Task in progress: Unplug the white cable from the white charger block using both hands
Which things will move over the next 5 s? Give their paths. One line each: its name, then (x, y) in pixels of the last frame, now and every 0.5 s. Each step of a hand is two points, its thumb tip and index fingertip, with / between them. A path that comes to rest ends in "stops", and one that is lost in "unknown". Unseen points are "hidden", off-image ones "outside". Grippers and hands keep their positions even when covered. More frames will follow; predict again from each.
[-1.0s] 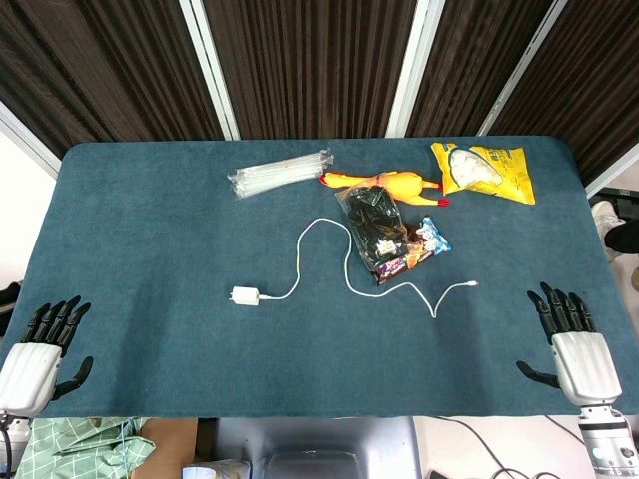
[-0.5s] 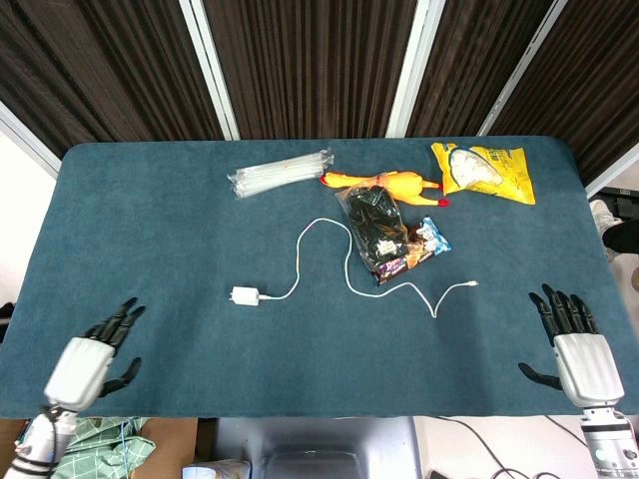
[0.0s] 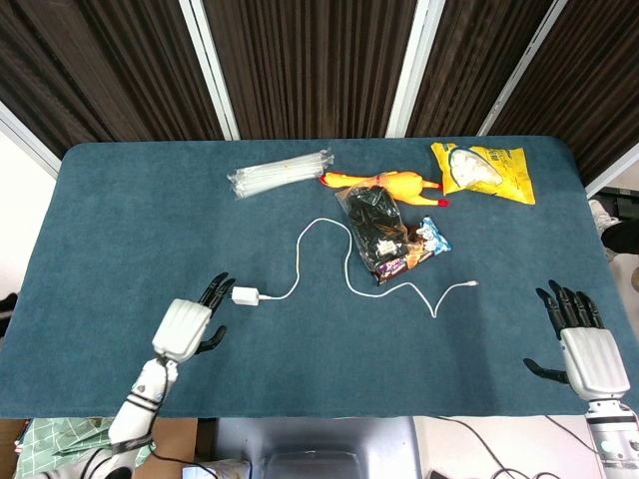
white charger block: (245, 296) (245, 296) (245, 298) (249, 304) (261, 323) (268, 339) (274, 340) stops
white cable: (354, 272) (354, 272) (354, 272) (355, 273) (356, 284) (357, 293) stops
left robot hand: (224, 326)/(235, 279) (242, 312)/(253, 273) (243, 310)/(249, 283) (248, 313)/(251, 291) (259, 333)/(263, 308) (267, 349)/(271, 324) (272, 350)/(277, 325) stops
right robot hand: (524, 359)/(536, 289) (525, 357)/(538, 287) (529, 358)/(543, 287) (519, 357)/(532, 287) (455, 348)/(457, 289) (374, 328)/(370, 302) (328, 340)/(324, 321) (311, 346)/(309, 330) (303, 345)/(303, 333) (297, 344)/(297, 334) (293, 344)/(295, 335)

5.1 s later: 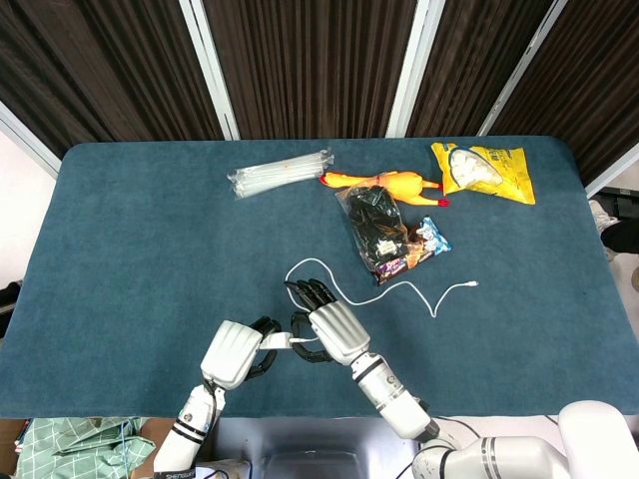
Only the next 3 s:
white charger block: (276, 341) (274, 340) (262, 331) (242, 320) stops
white cable: (356, 296) (357, 296) (366, 294) (384, 290) stops
left robot hand: (275, 351)/(280, 326) (272, 350)/(277, 325) (260, 341)/(266, 318) (240, 329)/(246, 307) (238, 331)/(249, 300) (201, 336)/(216, 291) (152, 342)/(164, 292)
right robot hand: (293, 344)/(295, 335) (300, 341)/(302, 333) (328, 330)/(329, 322) (378, 313)/(377, 305) (386, 312)/(375, 288) (428, 333)/(418, 277) (486, 351)/(485, 281)

